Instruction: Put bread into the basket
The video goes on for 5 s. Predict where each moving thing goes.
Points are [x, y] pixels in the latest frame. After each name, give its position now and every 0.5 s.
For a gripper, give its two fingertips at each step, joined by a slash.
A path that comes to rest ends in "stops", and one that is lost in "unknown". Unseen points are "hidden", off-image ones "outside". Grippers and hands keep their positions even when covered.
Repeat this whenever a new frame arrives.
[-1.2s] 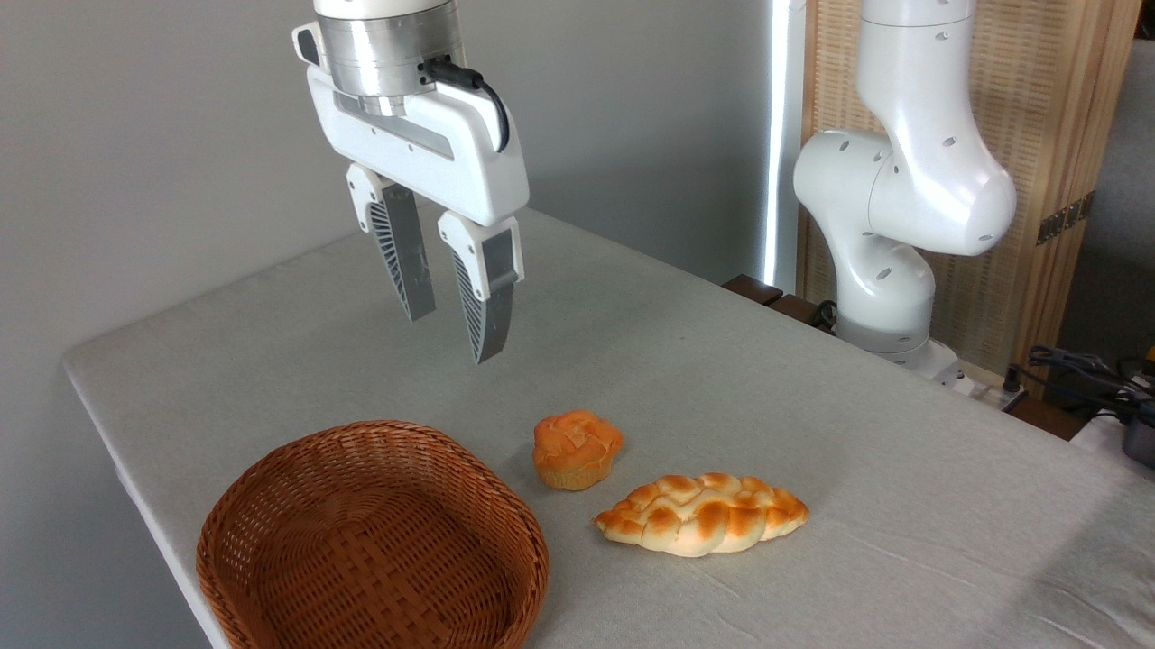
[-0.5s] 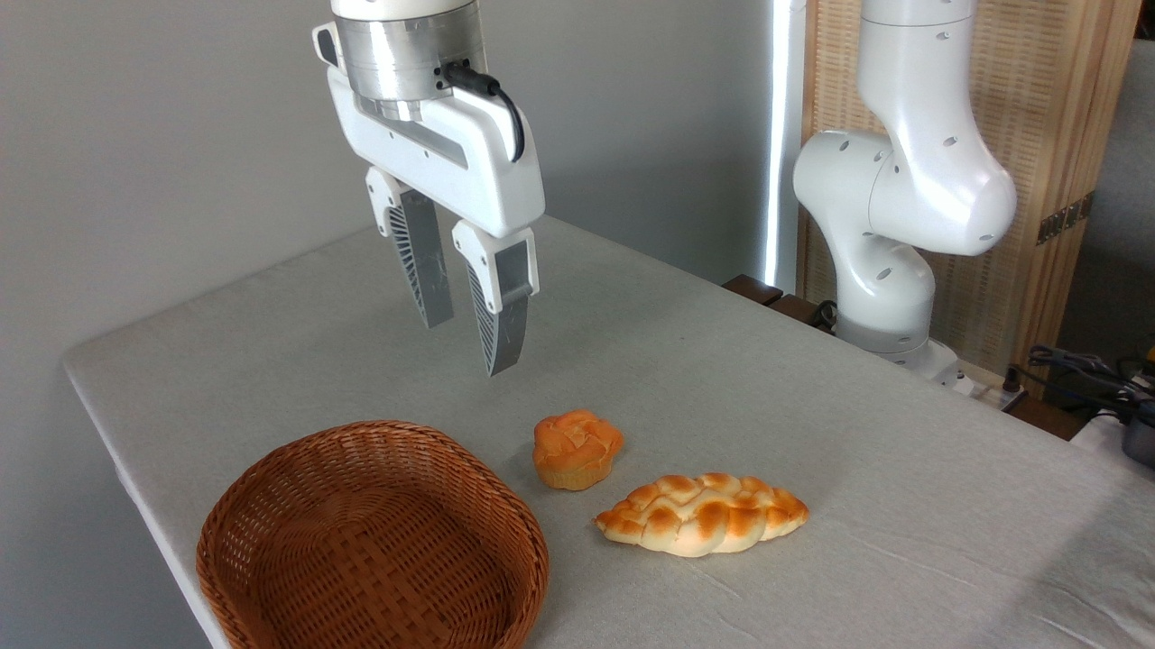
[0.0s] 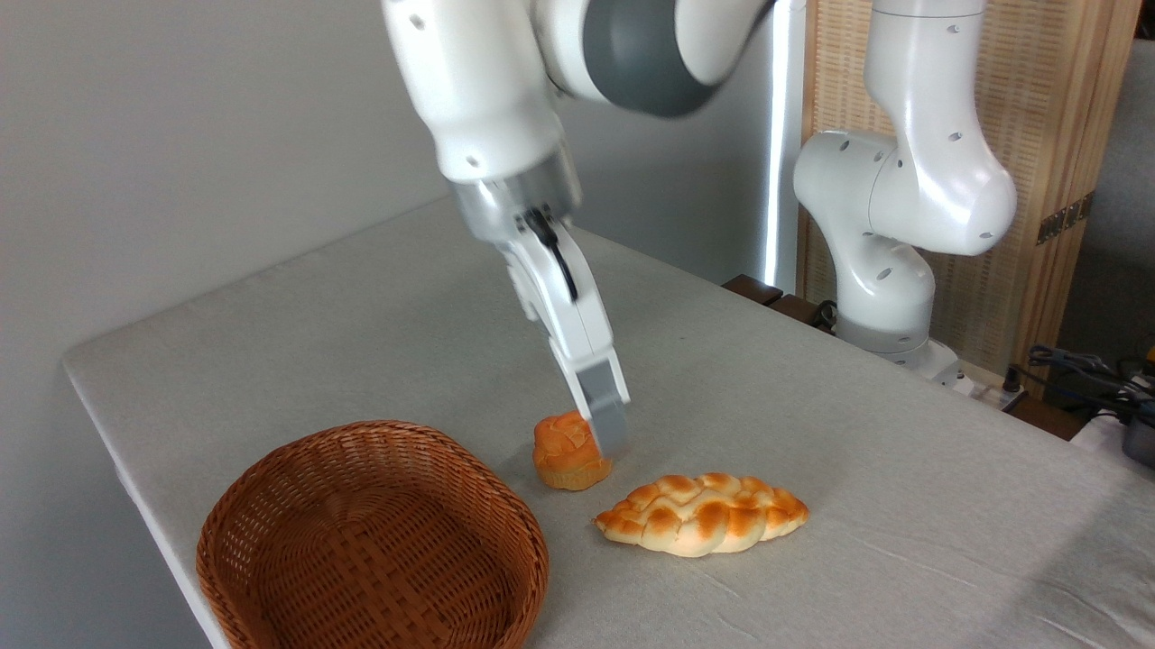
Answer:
braided bread loaf: [702, 514] [703, 516] [703, 517] [695, 516] [656, 516] [561, 521] [467, 526] [404, 535] [379, 574] [370, 597] [372, 599]
robot gripper: [588, 404]/[615, 454] [658, 450]/[673, 499] [691, 486]/[703, 528] [687, 497]/[693, 513] [651, 489]/[655, 498] [559, 491]/[566, 499] [468, 494]/[476, 501] [413, 500]/[422, 508] [385, 530]/[401, 544] [371, 504]/[423, 540] [406, 418]/[465, 454]

